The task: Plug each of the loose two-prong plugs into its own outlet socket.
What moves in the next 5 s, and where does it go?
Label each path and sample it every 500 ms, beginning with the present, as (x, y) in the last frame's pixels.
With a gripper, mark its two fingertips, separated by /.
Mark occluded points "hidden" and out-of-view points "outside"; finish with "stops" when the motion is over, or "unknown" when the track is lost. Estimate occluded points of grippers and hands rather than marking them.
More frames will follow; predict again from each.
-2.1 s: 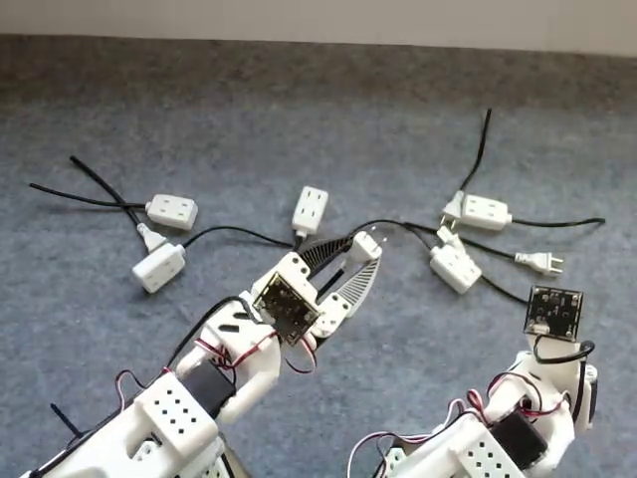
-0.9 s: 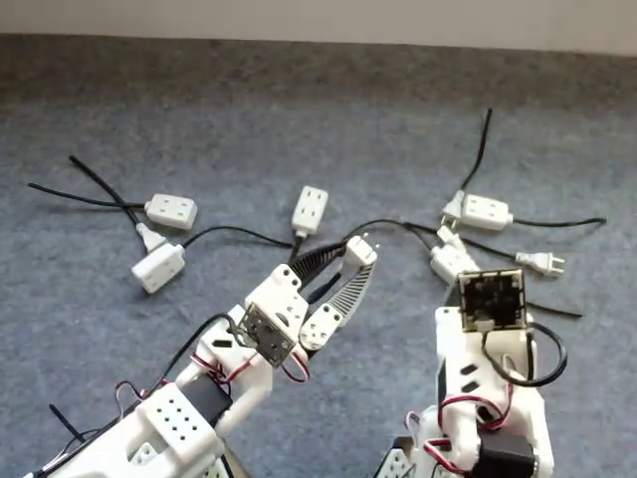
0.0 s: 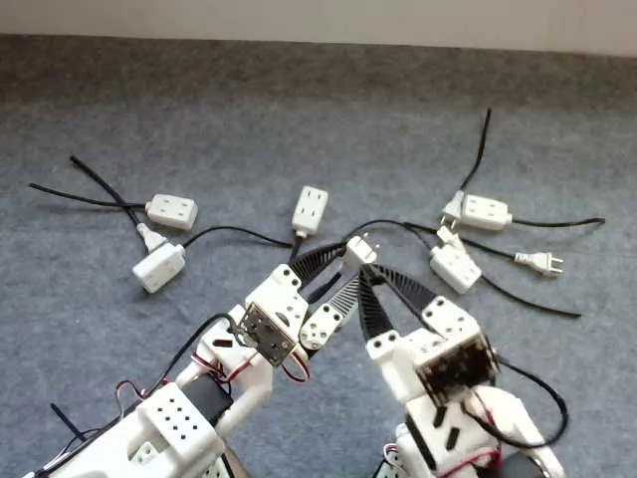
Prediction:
white two-prong plug with black cord: (358, 253) (357, 253) (356, 254) (354, 254) hidden hidden hidden hidden hidden (320, 200) (317, 197)
left gripper: (345, 246)/(372, 264) (344, 246)/(371, 264) (348, 243)/(371, 259) (347, 243)/(370, 259) (330, 227)/(351, 239) (312, 211)/(332, 220) (303, 200)/(322, 207) (306, 199)/(325, 206) (310, 197)/(328, 204) stops
right gripper: (363, 266)/(371, 265) (345, 246)/(353, 244) (409, 231)/(416, 230) (443, 218)/(451, 217) (458, 255)/(466, 255) (473, 292)/(481, 294) (482, 318)/(491, 320) (484, 327)/(492, 329) (486, 336)/(494, 338) (488, 342)/(496, 344) (488, 342)/(496, 344)

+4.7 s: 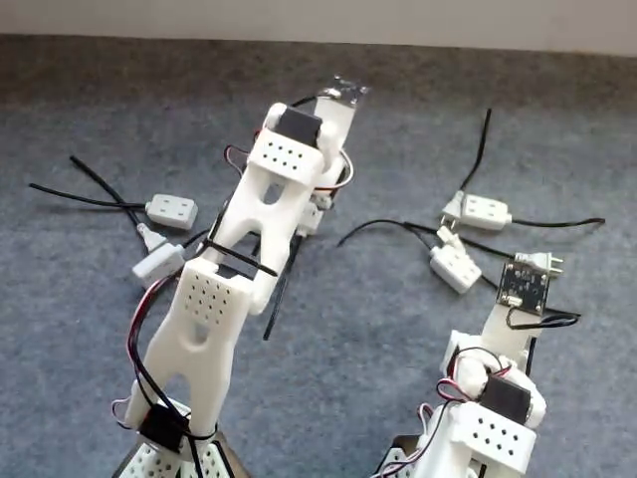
white two-prong plug with black cord: (320, 200) (315, 195) (317, 192) (314, 192) (312, 192) (307, 194) (301, 195) (296, 197) (299, 213) (296, 213) hidden
white outlet socket with straight black cord: (310, 211) (310, 211) (310, 211) (304, 210) (299, 209) (296, 208) (293, 207) stops
left gripper: (312, 196)/(330, 203) (306, 191)/(324, 198) (308, 189)/(326, 195) (305, 189)/(324, 195) (303, 188)/(322, 195) (298, 190)/(317, 197) (292, 191)/(311, 198) (287, 193)/(306, 200) (290, 208)/(308, 215) (242, 175)/(262, 180) (144, 114)/(166, 114)
right gripper: (488, 342)/(496, 344) (488, 342)/(496, 344) (488, 342)/(496, 344) (488, 342)/(496, 344) (488, 342)/(496, 344) (488, 342)/(496, 344) (488, 342)/(496, 344) (488, 342)/(496, 344) (488, 342)/(496, 344) (473, 322)/(490, 326) (425, 275)/(461, 284)

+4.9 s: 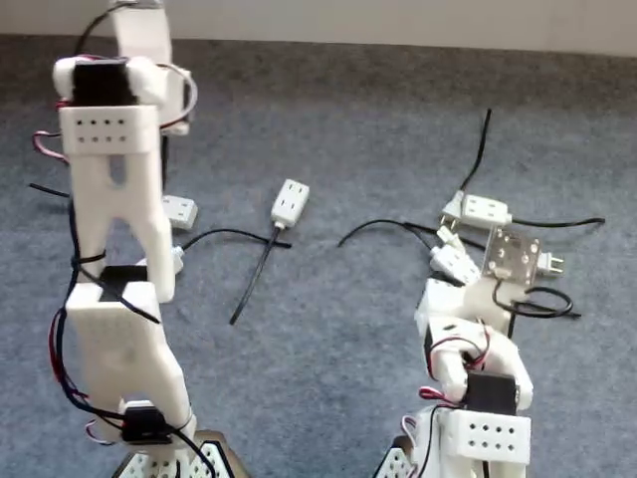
white outlet socket with straight black cord: (290, 204) hidden hidden hidden (297, 197) (320, 223) (339, 257) (349, 288) (353, 293) stops
left gripper: (152, 112)/(174, 113) (112, 123)/(133, 119) (79, 131)/(100, 123) (79, 129)/(100, 122) (80, 129)/(101, 122) (89, 129)/(109, 123) (110, 131)/(132, 128) (137, 135)/(159, 135) (202, 137)/(224, 142) (289, 163)/(310, 174) (303, 170)/(324, 180)
right gripper: (444, 282)/(479, 292) (350, 247)/(388, 254) (274, 217)/(312, 219) (268, 208)/(300, 203) (283, 194)/(312, 198) (305, 218)/(335, 222) (322, 250)/(354, 257) (330, 279)/(363, 289) (370, 241)/(410, 244) (459, 224)/(502, 235) (491, 220)/(533, 233)

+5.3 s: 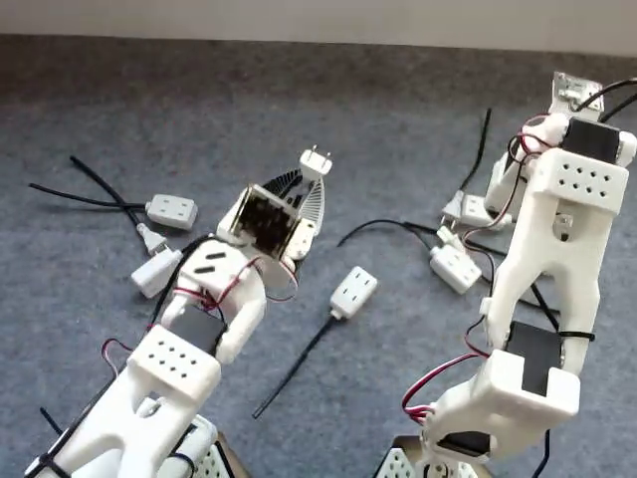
white two-prong plug with black cord: (314, 165) (309, 182) (317, 188) (322, 188) (326, 188) (329, 190) (326, 195) (323, 198) (323, 198) (329, 196) (333, 195)
left gripper: (301, 171)/(321, 179) (296, 186)/(318, 194) (305, 191)/(326, 199) (310, 193)/(328, 200) (316, 196)/(330, 201) (320, 199)/(330, 204) (317, 203)/(328, 208) (314, 206)/(324, 210) (314, 206)/(324, 210) (317, 206)/(328, 210) (320, 206)/(331, 211)
right gripper: (500, 217)/(542, 231) (439, 206)/(480, 207) (383, 216)/(423, 210) (373, 208)/(413, 202) (363, 201)/(404, 195) (350, 195)/(390, 188) (337, 189)/(365, 186) (331, 185)/(344, 188) (331, 184)/(342, 188) (376, 183)/(398, 186) (494, 213)/(528, 220)

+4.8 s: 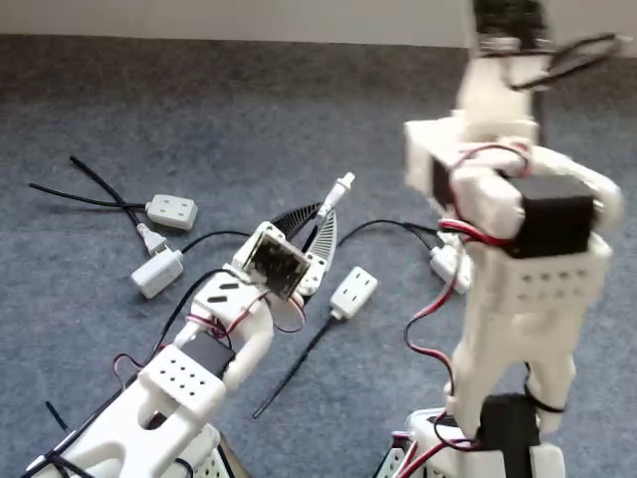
left gripper: (322, 205)/(333, 210) (316, 206)/(327, 211) (320, 213)/(332, 219) (337, 224)/(349, 222) (344, 246)/(354, 240) (347, 262)/(355, 254) (353, 266)/(361, 258) (353, 273)/(361, 265) stops
right gripper: (443, 180)/(481, 183) (570, 261)/(599, 275) (565, 334)/(581, 345) (528, 369)/(536, 374) (516, 373)/(524, 377) stops

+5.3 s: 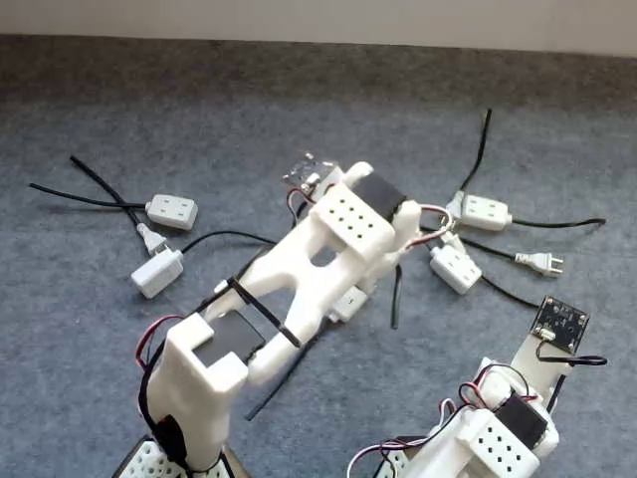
white two-prong plug with black cord: hidden hidden hidden hidden hidden (327, 296) (323, 293) (315, 289) (307, 285) hidden hidden
white outlet socket with straight black cord: (350, 297) (350, 297) (350, 297) (345, 300) (337, 302) (319, 299) (308, 295) (302, 291) (295, 287) (300, 269) (309, 247)
left gripper: (351, 276)/(359, 268) (350, 274)/(358, 266) (349, 273)/(357, 265) (346, 279)/(354, 271) (341, 284)/(349, 277) (328, 285)/(339, 286) (311, 270)/(320, 280) (291, 246)/(295, 264) (271, 222)/(270, 249) (281, 214)/(279, 238) (298, 210)/(296, 229)

